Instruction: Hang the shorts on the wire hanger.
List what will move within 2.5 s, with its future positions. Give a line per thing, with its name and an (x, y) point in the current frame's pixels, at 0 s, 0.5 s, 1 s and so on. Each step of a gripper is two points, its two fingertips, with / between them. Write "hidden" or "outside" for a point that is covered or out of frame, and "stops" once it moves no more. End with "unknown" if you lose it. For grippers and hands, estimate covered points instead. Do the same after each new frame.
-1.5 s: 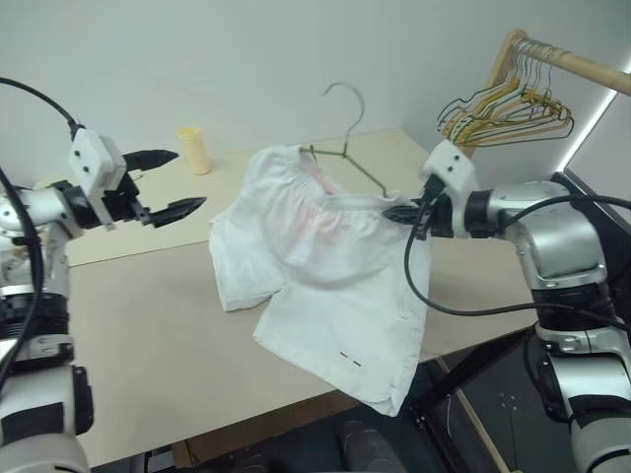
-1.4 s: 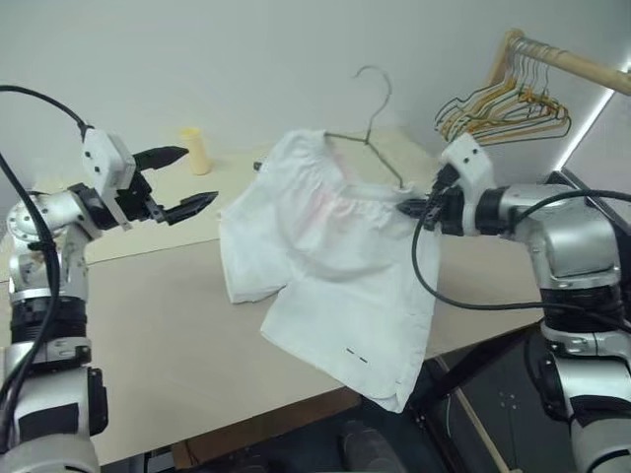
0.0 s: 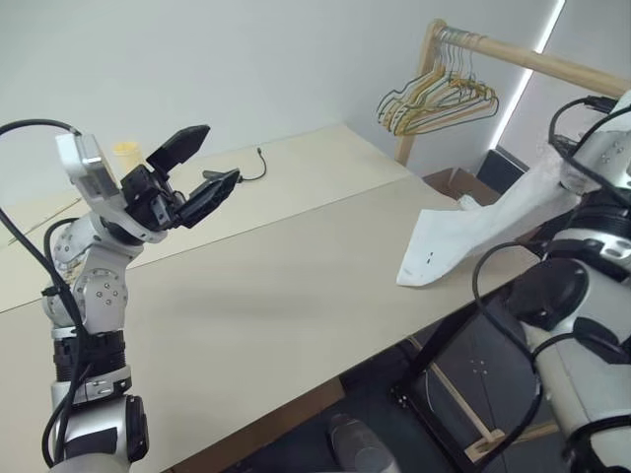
white shorts: (515, 211) (516, 223) (517, 233) (519, 236) (535, 240) (569, 259)
left gripper: (210, 127)/(240, 170) (213, 133)/(243, 177) (216, 136)/(245, 182) (221, 140)/(249, 188) (205, 196)/(236, 235) (190, 246)/(226, 280)
right gripper: outside outside outside (582, 87)/(629, 91) (437, 117)/(484, 101) (299, 171)/(345, 136)

